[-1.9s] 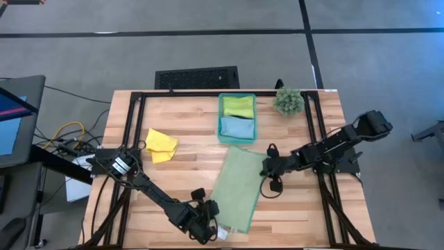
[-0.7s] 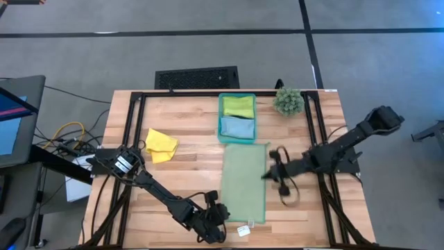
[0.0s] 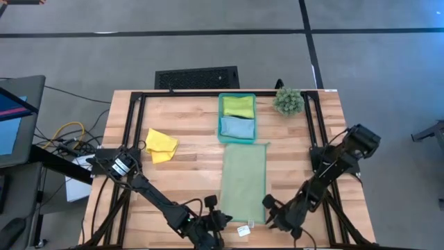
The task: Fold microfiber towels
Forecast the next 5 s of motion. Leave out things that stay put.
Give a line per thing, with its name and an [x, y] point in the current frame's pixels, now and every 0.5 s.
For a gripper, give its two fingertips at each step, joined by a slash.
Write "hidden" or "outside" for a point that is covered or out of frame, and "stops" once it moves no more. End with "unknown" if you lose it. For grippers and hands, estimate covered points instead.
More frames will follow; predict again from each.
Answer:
robot's left gripper: [232, 216]/[232, 216] [233, 215]/[233, 215] [233, 215]/[233, 215] [233, 215]/[233, 215] [233, 215]/[233, 215] [229, 213]/[229, 213] [229, 213]/[229, 213] [230, 222]/[230, 222] [230, 229]/[230, 229] [226, 222]/[226, 222] [231, 224]/[231, 224]
robot's right gripper: [269, 228]/[265, 223] [267, 229]/[263, 226] [262, 224]/[259, 220] [261, 222]/[261, 222] [265, 221]/[264, 220] [265, 222]/[264, 221] [268, 225]/[265, 221] [267, 220]/[265, 216] [266, 217]/[266, 216] [262, 215]/[262, 214] [266, 225]/[265, 224]

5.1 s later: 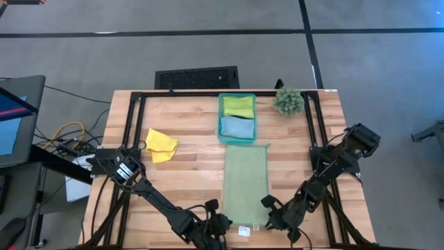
robot's left gripper: [232, 222]/[232, 222] [239, 223]/[239, 224] [240, 222]/[239, 231] [235, 221]/[234, 228] [236, 221]/[236, 228] [239, 221]/[238, 231] [242, 222]/[239, 232] [242, 222]/[240, 229] [244, 222]/[241, 228] [244, 218]/[242, 224] [250, 219]/[249, 223]
robot's right gripper: [266, 229]/[265, 226] [267, 225]/[263, 218] [269, 220]/[268, 220] [275, 234]/[268, 226] [271, 228]/[268, 225] [267, 205]/[267, 205] stops

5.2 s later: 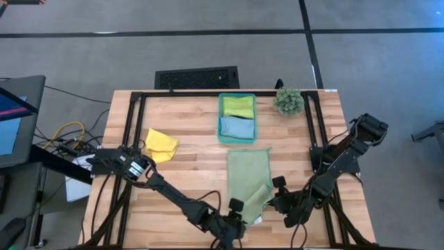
light green microfiber towel: [250, 185] [250, 185] [250, 186] [250, 187] [252, 191] [254, 194] [250, 185] [249, 181] stops
robot's left gripper: [248, 222]/[246, 226] [246, 218]/[244, 225] [240, 224]/[237, 231] [242, 220]/[239, 226] [251, 234]/[251, 235] [249, 220]/[249, 220] [231, 189]/[231, 189] [224, 177]/[224, 177] [224, 173]/[224, 173] [218, 167]/[221, 170] [236, 181]/[239, 186]
robot's right gripper: [268, 204]/[268, 202] [268, 204]/[268, 203] [268, 204]/[268, 203] [268, 204]/[268, 202] [280, 222]/[280, 221] [280, 206]/[280, 206] [265, 172]/[265, 172] [259, 162]/[260, 161] [259, 158]/[259, 157] stops

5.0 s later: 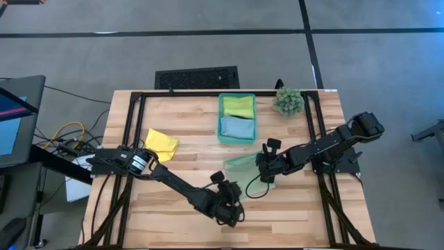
robot's left gripper: [236, 181]/[239, 186] [235, 190]/[237, 194] [229, 168]/[232, 172] [225, 166]/[228, 169] [231, 162]/[234, 165] [222, 165]/[225, 168] [225, 166]/[227, 170] [216, 160]/[216, 160] [223, 160]/[223, 160] [225, 163]/[225, 163] [231, 164]/[231, 164]
robot's right gripper: [260, 158]/[260, 157] [267, 158]/[269, 151] [266, 176]/[265, 173] [268, 181]/[267, 180] [264, 165]/[264, 164] [261, 154]/[261, 154] [259, 160]/[259, 160] [258, 154]/[258, 154] [258, 153]/[258, 153] [259, 157]/[259, 156] [259, 162]/[259, 161]

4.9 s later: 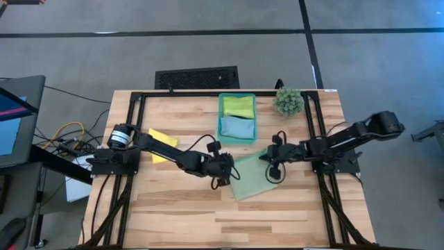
light green microfiber towel: [252, 176] [252, 176] [252, 176] [252, 180] [253, 187] [252, 189] [250, 189] [247, 191] [247, 188] [248, 184] [248, 183]
robot's left gripper: [229, 160]/[229, 160] [237, 168]/[237, 168] [240, 168]/[240, 168] [235, 166]/[235, 166] [239, 169]/[239, 169] [244, 177]/[244, 177] [246, 185]/[246, 185] [233, 177]/[233, 177] [228, 177]/[228, 177] [225, 184]/[225, 184] [226, 185]/[226, 185]
robot's right gripper: [259, 158]/[259, 158] [261, 188]/[259, 182] [253, 196]/[249, 188] [252, 195]/[250, 191] [258, 204]/[257, 203] [259, 205]/[258, 204] [252, 189]/[252, 188] [251, 195]/[251, 194] [243, 191]/[243, 190] [238, 183]/[237, 183] [240, 181]/[239, 180]

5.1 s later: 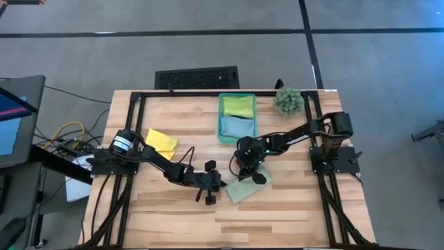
robot's left gripper: [226, 185]/[226, 185] [226, 185]/[226, 185] [228, 188]/[228, 188] [225, 185]/[225, 185] [228, 188]/[228, 188] [232, 185]/[232, 185] [235, 185]/[235, 185] [228, 181]/[228, 181] [226, 178]/[226, 178] [231, 178]/[231, 178] [232, 186]/[232, 186]
robot's right gripper: [239, 181]/[238, 180] [237, 178]/[236, 177] [238, 181]/[236, 177] [239, 177]/[235, 171] [250, 178]/[247, 174] [254, 170]/[254, 170] [253, 164]/[253, 163] [255, 169]/[254, 168] [257, 168]/[257, 167] [256, 166]/[256, 166] [257, 171]/[257, 170]

